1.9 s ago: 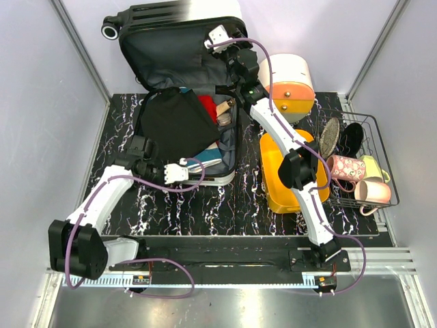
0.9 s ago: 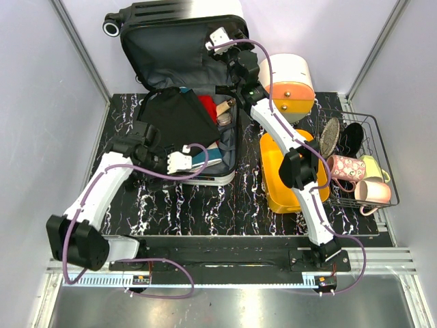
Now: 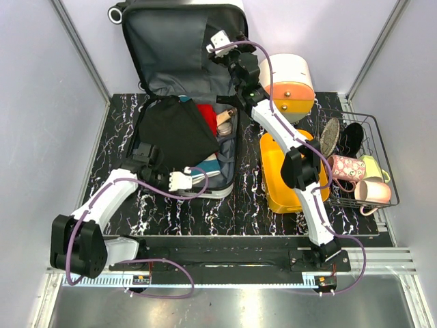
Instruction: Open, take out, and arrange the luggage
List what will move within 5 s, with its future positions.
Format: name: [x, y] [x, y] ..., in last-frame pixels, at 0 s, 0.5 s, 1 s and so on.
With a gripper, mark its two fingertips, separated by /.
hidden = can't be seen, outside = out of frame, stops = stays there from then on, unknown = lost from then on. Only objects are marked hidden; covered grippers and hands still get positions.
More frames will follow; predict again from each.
robot's left gripper: [170, 190]/[170, 191] [171, 188]/[173, 200] [165, 152]/[178, 172] [166, 147]/[181, 162] [168, 153]/[183, 166] [152, 158]/[169, 165] [142, 165]/[159, 160] [152, 173]/[167, 165] [164, 157]/[164, 157] [170, 145]/[170, 145] [154, 164]/[170, 157]
robot's right gripper: [224, 45]/[242, 33] [227, 53]/[246, 39] [246, 86]/[269, 66] [262, 170]/[278, 154] [253, 179]/[268, 169] [239, 152]/[254, 144] [223, 133]/[239, 126] [207, 150]/[223, 144] [205, 146]/[205, 146] [204, 132]/[204, 132] [210, 139]/[210, 139]

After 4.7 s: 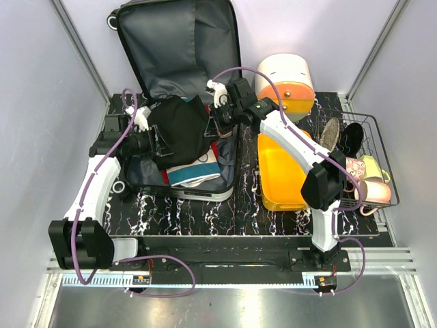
black drawstring garment: [179, 133] [177, 136] [177, 134] [189, 129] [232, 130] [270, 145] [286, 166] [287, 173] stops
robot's left gripper: [166, 152]/[173, 151] [156, 165]/[171, 157] [168, 152]/[169, 151] [177, 136]/[177, 136] [220, 132]/[220, 132] [278, 146]/[278, 146] [279, 167]/[279, 167] [276, 175]/[277, 176] [249, 134]/[258, 150] [212, 137]/[225, 147] [204, 138]/[218, 149]
robot's right gripper: [207, 135]/[207, 135] [210, 139]/[210, 139] [211, 138]/[211, 138] [212, 126]/[212, 126] [261, 126]/[261, 126] [311, 141]/[311, 141] [310, 173]/[310, 173] [309, 185]/[309, 185] [302, 183]/[314, 177] [279, 158]/[295, 150] [272, 159]/[275, 157]

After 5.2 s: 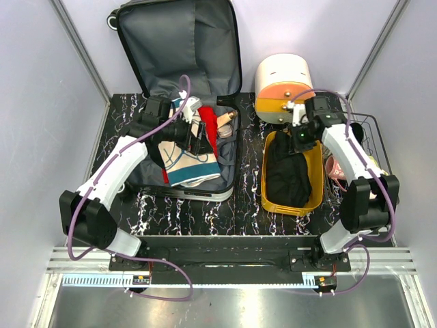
black drawstring garment: [287, 172] [285, 173] [269, 169] stops
yellow plastic bin: [292, 173] [292, 173] [276, 167] stops
robot's left gripper: [199, 142]/[213, 150] [167, 141]/[183, 140] [164, 155]/[178, 154] [183, 162]/[191, 175] [194, 170]/[196, 179] [189, 155]/[193, 165] [196, 168]/[197, 180] [192, 159]/[192, 159] [190, 159]/[190, 159] [191, 160]/[191, 160] [167, 125]/[175, 138]
robot's right gripper: [292, 153]/[292, 153] [288, 167]/[288, 167] [266, 161]/[274, 158] [265, 144]/[278, 138] [263, 147]/[279, 139] [250, 145]/[262, 130] [248, 143]/[261, 128] [247, 143]/[258, 127] [215, 172]/[216, 147] [200, 163]/[199, 149] [201, 134]/[201, 134]

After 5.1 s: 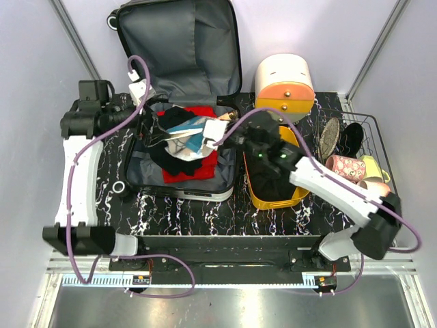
teal and cream Doraemon towel: [191, 138] [261, 174] [321, 187] [285, 187] [282, 173] [283, 168] [283, 166] stops
crumpled dark navy garment: [175, 140] [175, 140] [175, 140] [175, 140] [175, 140] [175, 140] [175, 140] [175, 140] [175, 140] [177, 146] [181, 154]
robot's left gripper: [159, 116]/[171, 134] [157, 131]/[172, 150] [155, 139]/[171, 156] [154, 144]/[170, 160] [155, 148]/[171, 163] [152, 149]/[170, 160] [151, 147]/[169, 158] [171, 142]/[181, 160] [180, 149]/[181, 152] [182, 140]/[182, 140] [186, 145]/[187, 146]
robot's right gripper: [207, 124]/[207, 124] [285, 145]/[285, 145] [329, 169]/[329, 169] [302, 161]/[302, 161] [299, 129]/[299, 129] [286, 129]/[286, 129] [271, 123]/[291, 113] [266, 123]/[285, 112] [266, 131]/[284, 120] [239, 139]/[252, 120] [205, 162]/[207, 136]

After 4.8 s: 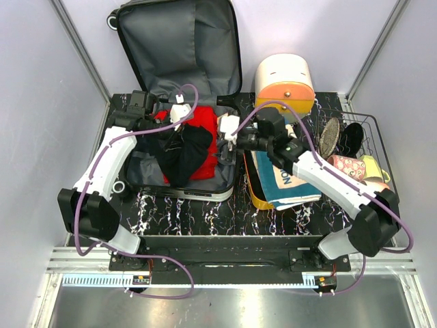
crumpled dark navy garment: [180, 153] [181, 157] [196, 153] [243, 147] [289, 165] [280, 166] [274, 167] stops
robot's left gripper: [186, 144]/[186, 145] [189, 150]/[189, 151] [186, 141]/[191, 157] [174, 127]/[187, 149] [176, 134]/[189, 155] [175, 140]/[189, 159] [176, 143]/[188, 160] [152, 123]/[170, 130] [153, 108]/[167, 116] [165, 119]/[170, 122] [176, 124]/[176, 124]
robot's right gripper: [213, 153]/[217, 127] [193, 168]/[193, 144] [200, 144]/[200, 143] [255, 110]/[255, 109] [301, 142]/[301, 142] [291, 139]/[291, 139] [274, 144]/[294, 140] [277, 127]/[299, 119] [270, 134]/[288, 124] [270, 136]/[289, 125] [265, 130]/[282, 115]

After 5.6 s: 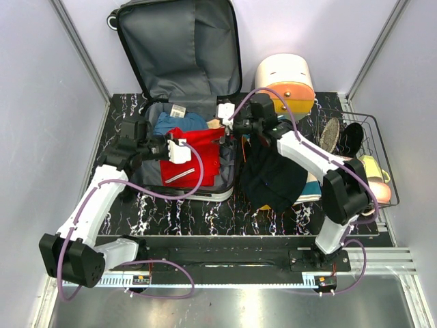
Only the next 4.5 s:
red garment with white stripe: [191, 157] [193, 153] [227, 139] [284, 161] [295, 193] [288, 173] [286, 165] stops
robot's left gripper: [181, 144]/[181, 144] [176, 137]/[179, 150] [137, 119]/[160, 139] [137, 128]/[161, 147] [139, 131]/[162, 149] [144, 136]/[165, 154] [158, 143]/[175, 156] [173, 136]/[183, 154] [185, 144]/[187, 163] [184, 144]/[184, 144]
robot's right gripper: [211, 141]/[213, 117] [200, 133]/[200, 133] [226, 106]/[226, 106] [341, 133]/[341, 133] [315, 166]/[315, 166] [301, 132]/[301, 132] [287, 132]/[287, 132] [276, 137]/[292, 122] [276, 123]/[295, 107] [272, 134]/[288, 116]

